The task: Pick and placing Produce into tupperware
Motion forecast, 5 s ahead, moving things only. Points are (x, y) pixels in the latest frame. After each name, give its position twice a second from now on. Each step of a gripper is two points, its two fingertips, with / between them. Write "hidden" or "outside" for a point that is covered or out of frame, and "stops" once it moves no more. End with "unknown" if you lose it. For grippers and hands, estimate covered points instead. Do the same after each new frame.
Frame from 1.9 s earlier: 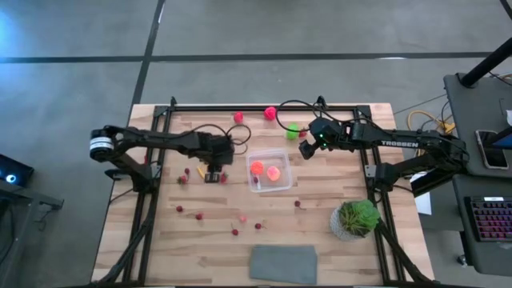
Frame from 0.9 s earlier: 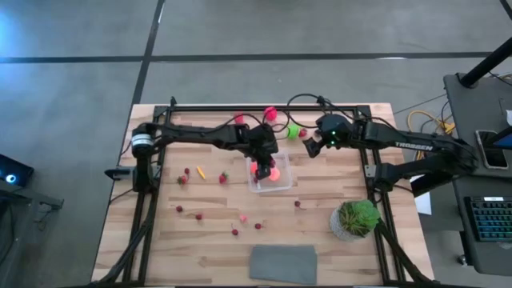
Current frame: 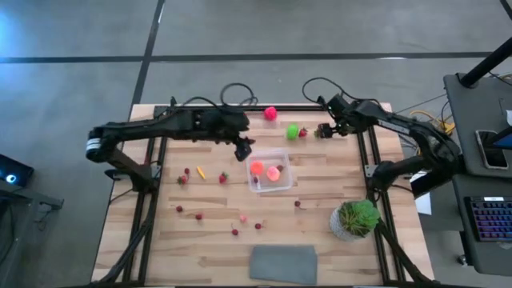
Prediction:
red strawberry: hidden (329, 130) (329, 130) (329, 129) (330, 129) (319, 138) (299, 154) (287, 163) hidden (281, 180) (281, 180)
robot's left gripper: (248, 128)/(254, 139) (239, 118)/(245, 130) (238, 118)/(244, 130) (239, 119)/(244, 130) (239, 119)/(244, 130) (239, 119)/(244, 130) (239, 119)/(244, 130) (239, 119)/(245, 130) (233, 124)/(239, 135) (219, 136)/(226, 146) (215, 159)/(220, 168)
robot's right gripper: (328, 134)/(343, 132) (322, 130)/(337, 128) (325, 130)/(339, 129) (327, 130)/(337, 129) (328, 130)/(336, 129) (328, 128)/(334, 128) (301, 147)/(306, 146) (281, 169)/(285, 165) (272, 156)/(280, 148) (282, 137)/(292, 129) (286, 131)/(296, 123)

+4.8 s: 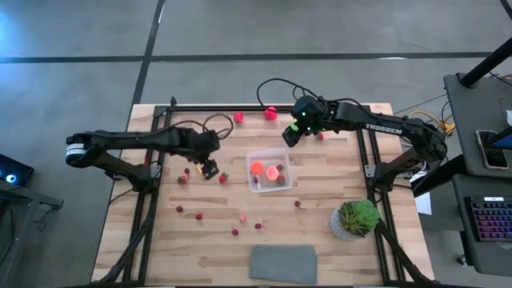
red strawberry: (223, 178) (223, 178) (223, 178) (223, 178) (223, 178) (223, 178) (223, 178) (223, 177) (226, 174) (234, 166) (255, 157)
robot's left gripper: (210, 155)/(215, 165) (216, 157)/(222, 167) (215, 159)/(223, 165) (225, 163)/(232, 170) (227, 168)/(232, 177) (220, 172)/(221, 183) (222, 173)/(223, 184) (222, 173)/(223, 183) (223, 173)/(224, 179) (234, 162)/(235, 168) (255, 153)/(256, 160)
robot's right gripper: (285, 133)/(295, 124) (286, 130)/(296, 122) (286, 129)/(296, 122) (286, 129)/(296, 122) (287, 132)/(297, 124) (288, 132)/(297, 124) (288, 132)/(297, 124) (288, 132)/(298, 124) (288, 132)/(298, 124) (289, 133)/(299, 125) (298, 122)/(310, 115)

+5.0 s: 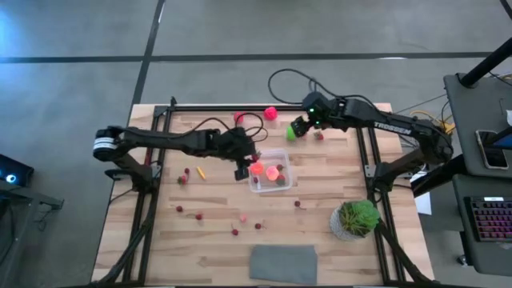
red strawberry: (255, 157) (271, 162) (274, 163) (274, 163) (274, 163) (274, 163) (274, 163) (274, 163) (273, 163) (268, 165) (267, 165)
red strawberry: (318, 135) (318, 135) hidden hidden hidden hidden hidden hidden hidden (277, 162) (274, 162)
robot's left gripper: (255, 153)/(256, 160) (257, 152)/(261, 164) (242, 143)/(248, 155) (235, 136)/(241, 147) (238, 138)/(244, 150) (238, 138)/(244, 149) (238, 138)/(244, 149) (238, 139)/(244, 150) (234, 141)/(241, 152) (229, 142)/(235, 154) (219, 128)/(231, 135)
robot's right gripper: (298, 122)/(310, 115) (318, 122)/(332, 116) (321, 140)/(331, 132) (319, 142)/(327, 133) (316, 141)/(323, 133) (315, 143)/(322, 134) (316, 141)/(322, 135) (316, 143)/(321, 139) (289, 156)/(293, 152) (276, 156)/(282, 149) (289, 116)/(301, 110)

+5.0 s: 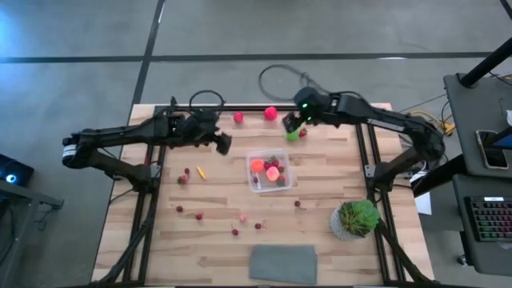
bright red toy fruit: (238, 118) (238, 118) (238, 118) (238, 118) (241, 119) (247, 123) (253, 126) (257, 144) (261, 166) (262, 177) (261, 178)
robot's left gripper: (219, 128)/(231, 135) (228, 113)/(239, 117) (230, 113)/(241, 115) (230, 116)/(241, 119) (232, 115)/(242, 118) (233, 117)/(240, 119) (243, 120)/(249, 124) (261, 146)/(262, 154) (258, 163)/(259, 171) (253, 158)/(257, 171) (238, 124)/(246, 139)
robot's right gripper: (289, 116)/(301, 110) (315, 109)/(327, 105) (316, 110)/(329, 106) (316, 110)/(329, 106) (317, 109)/(330, 105) (317, 109)/(330, 105) (317, 109)/(330, 105) (319, 108)/(332, 104) (319, 108)/(331, 104) (313, 124)/(325, 121) (306, 137)/(316, 136)

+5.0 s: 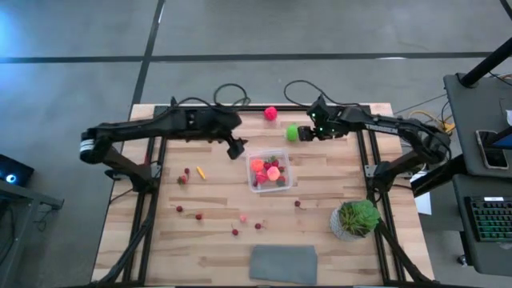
red strawberry: hidden hidden hidden hidden (306, 135) hidden hidden hidden (279, 159) stops
robot's left gripper: (238, 124)/(246, 139) (229, 121)/(238, 136) (227, 126)/(237, 140) (227, 126)/(237, 139) (227, 125)/(237, 139) (227, 124)/(237, 138) (227, 125)/(237, 139) (223, 129)/(232, 143) (195, 139)/(207, 151) (194, 169)/(209, 172) (197, 172)/(212, 173)
robot's right gripper: (306, 137)/(316, 136) (301, 136)/(310, 135) (301, 134)/(310, 132) (302, 131)/(309, 129) (303, 133)/(309, 131) (294, 146)/(299, 143) (280, 158)/(284, 153) (275, 156)/(283, 148) (281, 126)/(292, 119) (291, 115)/(302, 110) (291, 116)/(302, 110)

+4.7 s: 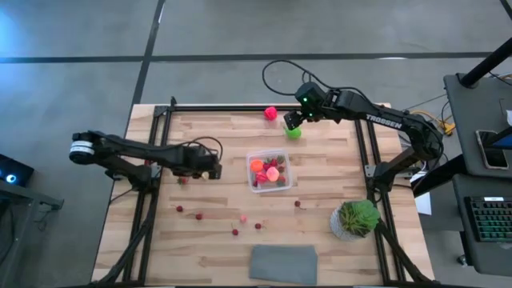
small yellow banana: (201, 172) hidden hidden hidden hidden hidden (263, 161) (269, 161) stops
robot's left gripper: (199, 171)/(213, 173) (197, 173)/(210, 174) (199, 174)/(207, 175) (203, 173)/(206, 174) (207, 172)/(208, 173) (248, 158)/(248, 159) (262, 159)/(263, 162) (245, 147)/(250, 157) (221, 139)/(228, 148) (199, 128)/(208, 136) (198, 124)/(206, 133)
robot's right gripper: (291, 116)/(302, 110) (291, 117)/(303, 111) (292, 118)/(303, 112) (292, 118)/(303, 112) (292, 118)/(303, 112) (292, 119)/(303, 113) (295, 122)/(306, 117) (298, 134)/(306, 124) (298, 138)/(303, 127) (296, 136)/(302, 121) (296, 130)/(302, 115)

